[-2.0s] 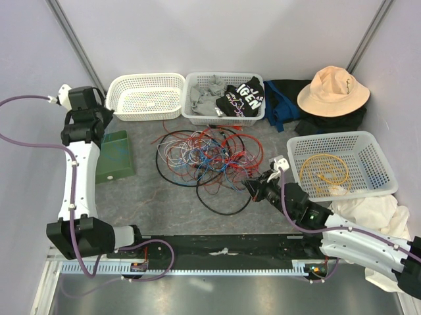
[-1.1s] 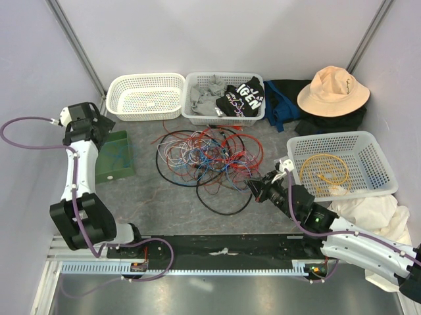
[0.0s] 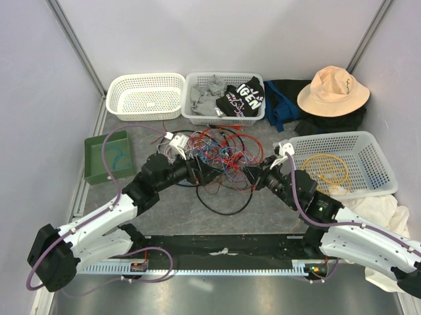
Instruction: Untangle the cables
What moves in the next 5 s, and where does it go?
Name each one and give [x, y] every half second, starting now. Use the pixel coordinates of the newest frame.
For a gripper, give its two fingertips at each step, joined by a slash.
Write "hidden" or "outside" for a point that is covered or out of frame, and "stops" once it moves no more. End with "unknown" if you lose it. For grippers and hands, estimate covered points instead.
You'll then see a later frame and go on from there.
long blue wire: [213, 166] [222, 145] [223, 142] [224, 142] [219, 141] [180, 127] [156, 127] [161, 125] [164, 127] [166, 129] [186, 142]
robot's left gripper: [209, 165]/[222, 170] [199, 157]/[214, 165] [212, 139]/[227, 157] [230, 142]/[241, 156] [230, 137]/[230, 137] [155, 88]/[155, 88] [115, 68]/[115, 68] [138, 62]/[138, 62] [148, 78]/[148, 78] [148, 81]/[148, 81] [155, 122]/[174, 113]
robot's right gripper: [241, 166]/[241, 166] [257, 122]/[257, 122] [252, 124]/[252, 124] [253, 125]/[253, 125] [257, 130]/[271, 126] [245, 154]/[263, 149] [230, 167]/[245, 160] [195, 179]/[209, 166] [171, 164]/[184, 150] [163, 147]/[164, 146] [200, 126]/[200, 126]

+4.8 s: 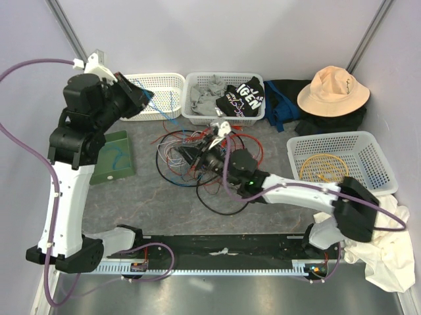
long blue wire: [170, 131] [206, 155] [222, 159] [221, 156] [222, 162] [183, 137] [121, 103] [129, 121] [131, 130] [118, 124] [107, 117]
robot's left gripper: [150, 94]/[152, 93] [164, 140]/[181, 134] [195, 133]/[206, 151] [214, 137]/[224, 153] [226, 138]/[226, 138] [178, 64]/[178, 64] [87, 33]/[87, 33] [102, 51]/[102, 51] [90, 71]/[90, 71] [57, 42]/[57, 42] [29, 12]/[29, 12]
robot's right gripper: [176, 145]/[176, 145] [217, 118]/[217, 118] [220, 119]/[220, 119] [219, 121]/[219, 121] [217, 125]/[222, 123] [240, 141]/[263, 132] [238, 159]/[259, 150] [233, 170]/[252, 162] [234, 175]/[253, 167] [231, 179]/[249, 170] [221, 184]/[239, 175]

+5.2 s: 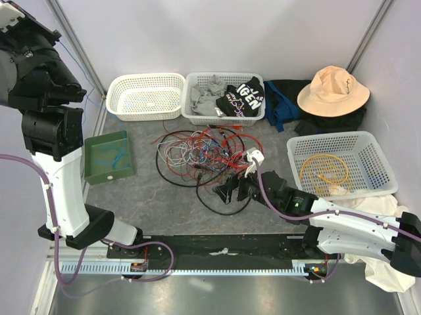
long blue wire: [101, 119] [105, 139] [107, 148] [108, 151] [112, 157] [114, 159] [109, 153] [103, 140] [98, 128] [107, 143] [111, 153]
robot's left gripper: [10, 5]/[10, 5] [32, 18]/[32, 18] [33, 30]/[33, 30] [53, 68]/[53, 68] [80, 118]/[80, 118] [79, 142]/[79, 142] [78, 141]/[78, 141] [62, 94]/[62, 94] [52, 76]/[52, 76] [64, 103]/[64, 103] [83, 134]/[83, 134]
robot's right gripper: [214, 187]/[231, 178] [218, 188]/[234, 179] [225, 195]/[240, 186] [226, 197]/[241, 189] [224, 200]/[239, 192] [225, 200]/[241, 192] [223, 199]/[239, 192] stops

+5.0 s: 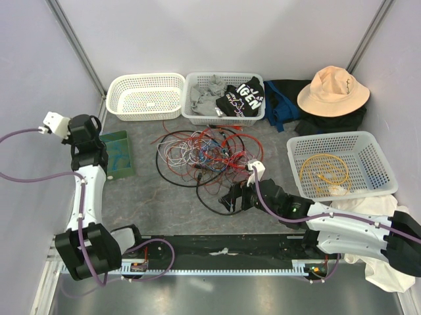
thin blue wire: [210, 154] [210, 154] [210, 154] [210, 154] [210, 154] [210, 154] [213, 143] [221, 124] [222, 129] [218, 128] [202, 128]
robot's left gripper: [81, 131]/[81, 131] [99, 157]/[99, 156] [97, 153]/[106, 133] [100, 138]/[112, 118] [183, 156]/[200, 150] [176, 166]/[193, 162] [173, 169]/[189, 165] [173, 156]/[188, 154] [197, 159]/[207, 168] [209, 155]/[223, 168] [213, 143]/[223, 153]
robot's right gripper: [220, 199]/[237, 192] [222, 199]/[239, 191] [223, 199]/[239, 192] [224, 192]/[242, 185] [230, 161]/[247, 159] [217, 148]/[229, 146] [226, 138]/[226, 138] [232, 114]/[232, 114] [235, 121]/[235, 121] [227, 118]/[227, 118] [229, 119]/[229, 119]

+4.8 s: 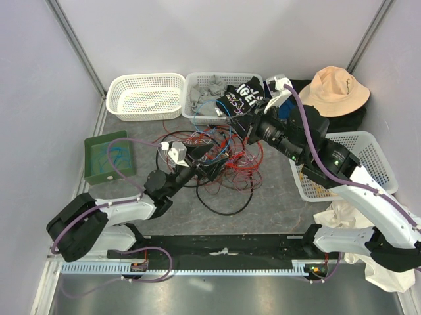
thin blue wire: [213, 130] [179, 125] [146, 127] [127, 140] [122, 150] [119, 157] stops
robot's left gripper: [214, 144]/[227, 156] [204, 140]/[204, 140] [145, 110]/[145, 110] [112, 120]/[112, 120] [100, 125]/[100, 125] [105, 145]/[106, 144] [104, 138]/[118, 120] [170, 167]/[188, 160] [171, 182]/[187, 174] [172, 185]/[187, 176] [164, 184]/[178, 172]
robot's right gripper: [229, 118]/[229, 118] [224, 125]/[233, 122] [220, 142]/[236, 137] [225, 158]/[240, 153] [226, 167]/[240, 162] [226, 171]/[241, 166] [226, 172]/[241, 167] [228, 175]/[244, 171] [222, 165]/[237, 162] [213, 147]/[224, 144] [198, 149]/[207, 146]

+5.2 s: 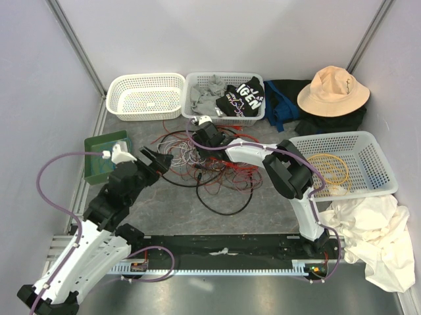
thick red network cable: [219, 143] [226, 144] [225, 141] [233, 149] [232, 148] [233, 146] [228, 133] [204, 105] [198, 115] [197, 129] [197, 134]
thick red network cable: [241, 154] [243, 158] [245, 168] [245, 173] stops
robot's left gripper: [157, 168]/[171, 156] [154, 156]/[171, 147] [178, 150]/[194, 145] [198, 125]/[210, 122] [219, 138]/[226, 136] [229, 145]/[230, 144] [220, 125]/[220, 125] [188, 92]/[188, 92] [189, 110]/[189, 110] [185, 125]/[185, 125] [184, 132]/[184, 132]
robot's right gripper: [200, 152]/[207, 149] [208, 151]/[208, 151] [217, 141]/[217, 141] [230, 160]/[230, 160] [230, 160]/[230, 160] [230, 161]/[230, 161] [230, 164]/[249, 156] [244, 158]/[266, 152] [239, 158]/[261, 152] [211, 129]/[233, 126] [221, 110]/[221, 110]

